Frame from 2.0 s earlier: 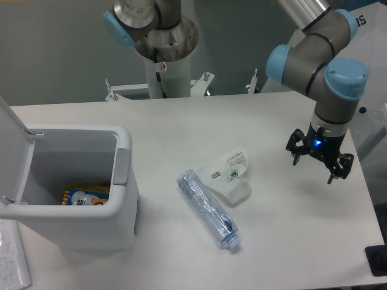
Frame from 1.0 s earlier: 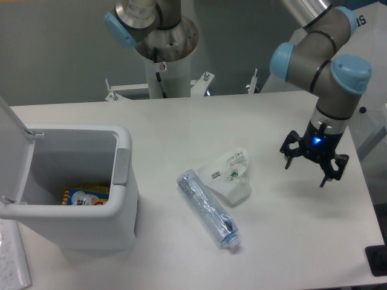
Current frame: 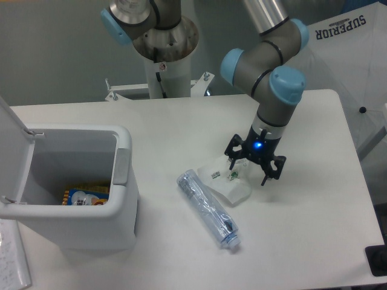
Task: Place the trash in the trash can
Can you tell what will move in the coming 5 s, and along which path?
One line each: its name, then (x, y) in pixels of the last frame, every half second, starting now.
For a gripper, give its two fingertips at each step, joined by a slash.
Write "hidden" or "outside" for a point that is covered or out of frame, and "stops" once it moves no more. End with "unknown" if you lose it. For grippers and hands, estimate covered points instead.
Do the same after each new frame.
white plastic wrapper: (227, 176) (226, 178) (225, 181) (241, 196) (246, 213) (216, 213) (160, 200) (101, 186) (92, 195) stops
gripper: (264, 181)/(234, 167) (250, 190)/(222, 175) (236, 186)/(236, 186) (254, 197)/(254, 197) (267, 218)/(267, 218) (248, 218)/(248, 218) (144, 199)/(144, 199) (98, 183)/(74, 170) (113, 185)/(68, 160) (231, 210)/(184, 195) (284, 242)/(242, 232)

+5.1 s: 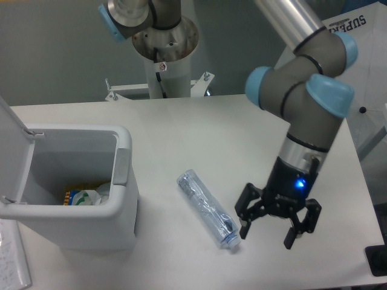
clear plastic bottle: (208, 209) (208, 209) (208, 209) (208, 209) (208, 209) (208, 209) (212, 211) (224, 216) (235, 220) (238, 223) (203, 217)
gripper: (285, 245)/(244, 236) (288, 255)/(250, 249) (264, 257)/(229, 253) (259, 241)/(226, 240) (259, 245)/(229, 249) (253, 245)/(227, 249) (242, 244)/(227, 247) (244, 245)/(232, 247) (274, 263)/(263, 264) (285, 259)/(272, 258) (249, 248)/(234, 242)

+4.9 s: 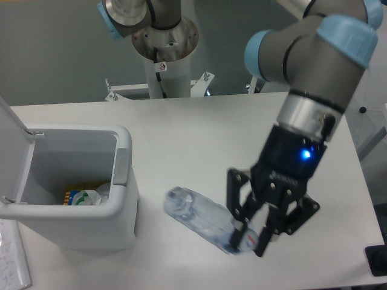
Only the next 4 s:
clear plastic bottle: (209, 220) (161, 191) (76, 168) (83, 172) (91, 176) (97, 177) (99, 170) stops
gripper: (255, 251)/(240, 247) (194, 212)/(178, 202) (84, 184)/(68, 172) (56, 193)/(44, 181) (69, 189)/(33, 148) (148, 187)/(102, 151) (285, 213)/(233, 192) (339, 229)/(288, 221) (346, 218)/(302, 206)

